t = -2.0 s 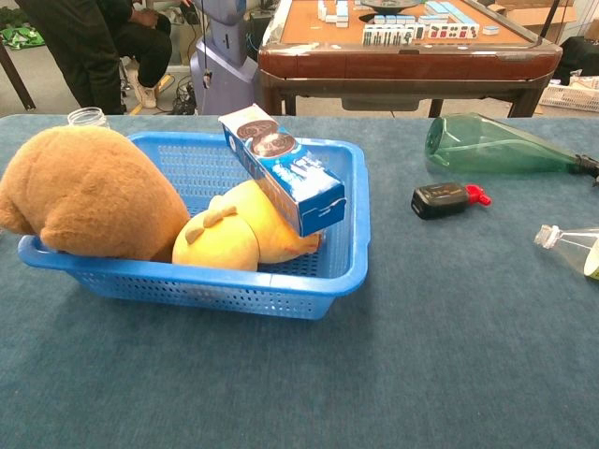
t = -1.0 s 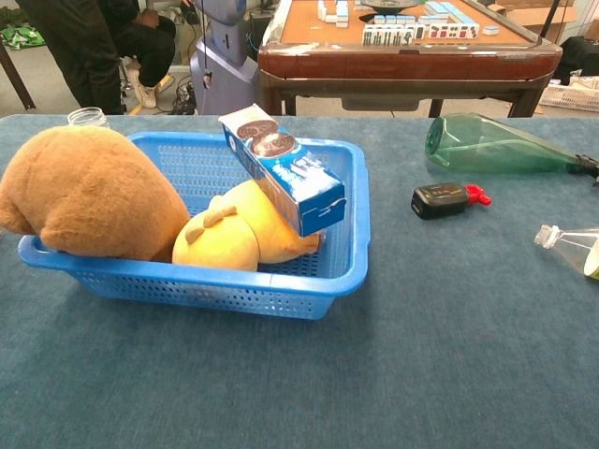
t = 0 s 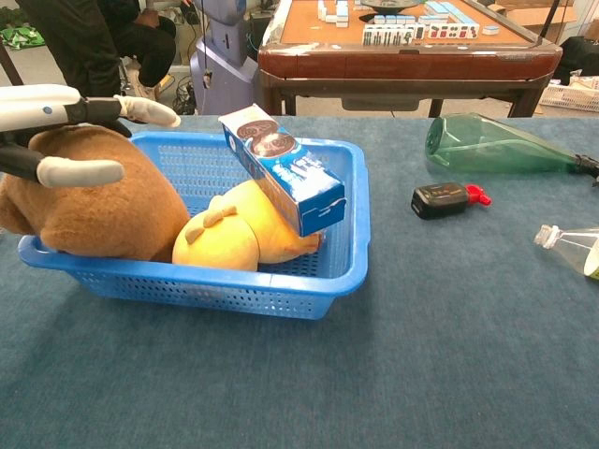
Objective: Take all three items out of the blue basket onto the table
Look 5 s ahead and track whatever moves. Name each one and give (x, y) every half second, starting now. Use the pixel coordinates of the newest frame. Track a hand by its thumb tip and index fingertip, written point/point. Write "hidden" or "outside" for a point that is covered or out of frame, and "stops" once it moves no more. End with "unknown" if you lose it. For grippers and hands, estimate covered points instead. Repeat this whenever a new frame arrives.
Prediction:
brown capybara plush: (92, 195) (97, 197) (89, 117) (28, 84) (5, 143) (5, 200) (5, 216) (18, 232) (28, 234) stops
left robot hand: (123, 172)/(179, 122) (137, 217)/(176, 168) (110, 98)/(142, 75) (22, 53)/(43, 30) outside outside outside outside outside outside outside
right robot hand: outside outside outside outside outside outside outside outside (492, 171)/(399, 103) (376, 187)/(265, 126) (321, 197)/(224, 154)

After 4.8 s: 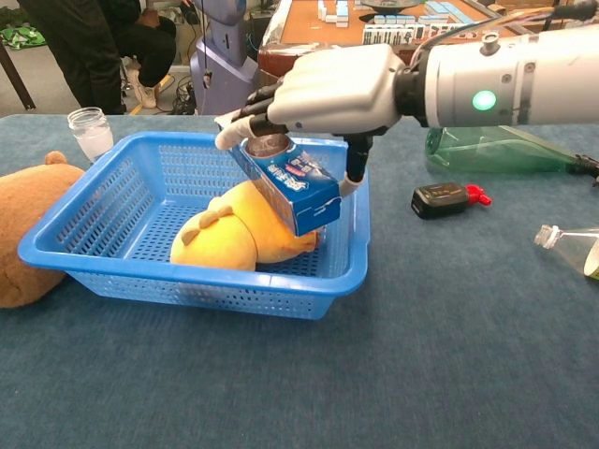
blue Oreo box: (278, 169) (270, 175) (256, 138) (388, 115) (491, 244) (479, 272) (471, 293) stops
yellow dinosaur plush: (248, 226) (249, 227) (248, 222) (248, 222) (248, 222) (248, 222) (248, 222) (248, 222) (254, 231) (242, 169) (351, 94)
right robot hand: (332, 195)/(218, 146) (303, 199)/(233, 167) (279, 166)/(229, 131) (426, 143)/(356, 106) (527, 267)/(461, 237) (466, 231)/(374, 165) (377, 210)/(268, 123) (296, 225)/(204, 154) (285, 243)/(224, 198) (272, 179)/(226, 133) (380, 104)/(342, 49)

